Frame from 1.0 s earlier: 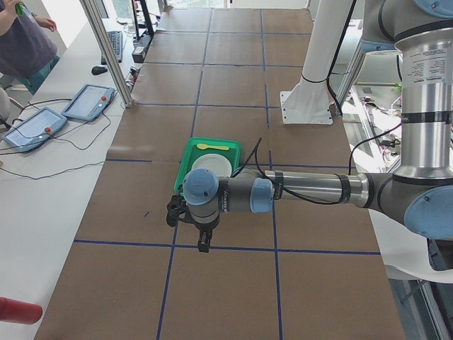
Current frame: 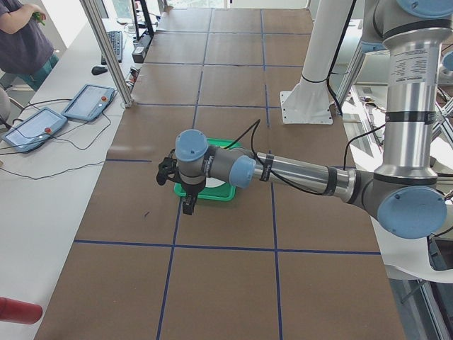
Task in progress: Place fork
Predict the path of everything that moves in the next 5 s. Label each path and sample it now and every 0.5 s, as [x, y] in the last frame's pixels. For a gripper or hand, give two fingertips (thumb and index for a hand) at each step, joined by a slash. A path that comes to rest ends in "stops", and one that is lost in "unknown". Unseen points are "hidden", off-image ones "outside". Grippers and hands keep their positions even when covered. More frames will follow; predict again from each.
pale green plastic fork: hidden [212, 176] [212, 176] [212, 176] [212, 176] [212, 176] [212, 175] [213, 171] [212, 174] [208, 181] [205, 188]
black robot gripper: [188, 215]/[189, 211] [191, 179]/[192, 175] [201, 170]/[203, 168] [204, 176]/[205, 173] [206, 178]/[207, 174] [207, 178]/[208, 175] [209, 177]/[209, 174] [210, 173]/[211, 171] [209, 176]/[210, 174] [206, 184]/[207, 182] [203, 190]/[203, 188]
person's hand: [41, 13]/[45, 18] [74, 37]/[81, 39] [100, 64]/[107, 66] stops

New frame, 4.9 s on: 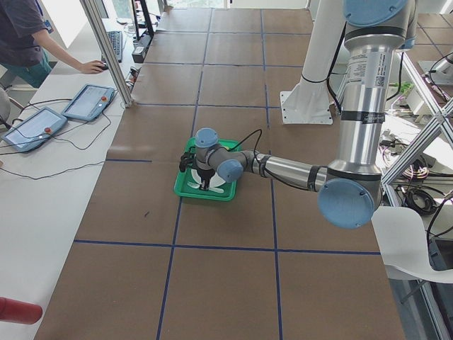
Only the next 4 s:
black robot gripper: [203, 190]/[204, 188] [199, 194]/[201, 191] [193, 209]/[195, 206] [187, 225]/[189, 221] [183, 240]/[185, 236] [191, 251]/[193, 246] [193, 254]/[195, 249] stops
person's hand: [99, 63]/[106, 65] [99, 63]/[106, 65] [99, 63]/[106, 65] [99, 63]/[106, 65] [99, 63]/[106, 65] [97, 62]/[103, 65] [91, 60]/[97, 63] [84, 58]/[91, 61] [80, 56]/[86, 59]

